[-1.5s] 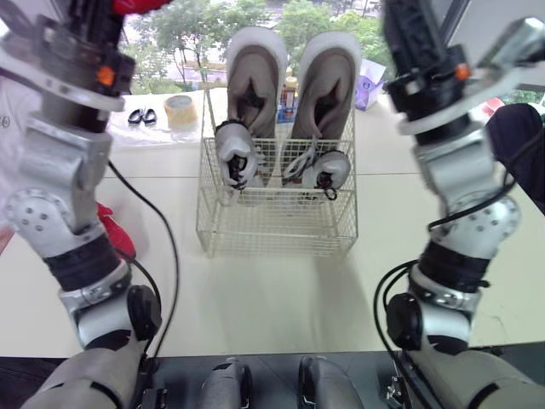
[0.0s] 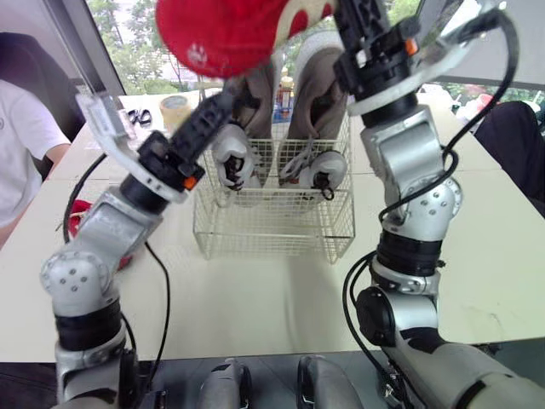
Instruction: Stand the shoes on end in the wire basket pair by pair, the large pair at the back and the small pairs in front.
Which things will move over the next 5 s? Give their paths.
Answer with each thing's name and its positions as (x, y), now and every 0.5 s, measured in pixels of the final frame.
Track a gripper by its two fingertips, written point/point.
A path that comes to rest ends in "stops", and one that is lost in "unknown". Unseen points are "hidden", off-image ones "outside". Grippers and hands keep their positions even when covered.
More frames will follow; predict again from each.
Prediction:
small red shoe: (243, 21) (272, 86) (300, 150) (324, 202) (324, 205) stops
small red shoe: (101, 234) (101, 234) (101, 234) (101, 234) (101, 234) (101, 234) (101, 234) (87, 151) (225, 51) (224, 122) (230, 173)
left gripper: (228, 92)/(233, 99) (221, 114)/(225, 120) (214, 136)/(217, 141) (209, 153)/(210, 158) outside outside (95, 214)/(95, 225) (75, 133)/(78, 145) (196, 2)/(204, 11) (199, 101)/(207, 113) (210, 158)/(219, 166)
right gripper: (336, 0)/(350, 0) (332, 57)/(344, 65) (328, 113)/(338, 131) (324, 157)/(336, 186) (323, 149)/(344, 200) (322, 153)/(351, 221) (321, 202)/(354, 268) (329, 194)/(353, 251) (344, 135)/(360, 179) (340, 138)/(353, 176) (336, 140)/(347, 176)

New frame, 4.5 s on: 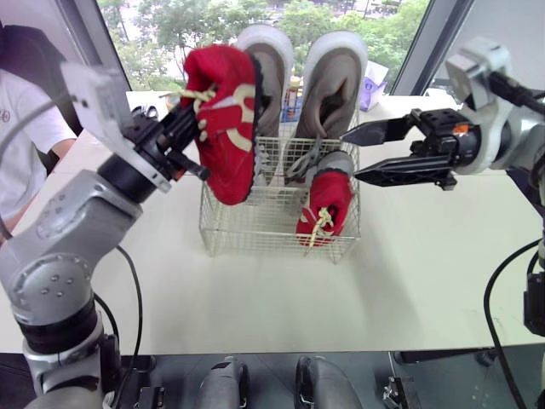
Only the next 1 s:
small red shoe: (224, 122) (230, 173) (216, 170)
left gripper: (199, 101)/(207, 113) (210, 158)/(219, 166) (193, 156)/(204, 163)
right gripper: (340, 138)/(353, 176) (336, 140)/(347, 176) (338, 153)/(348, 185)

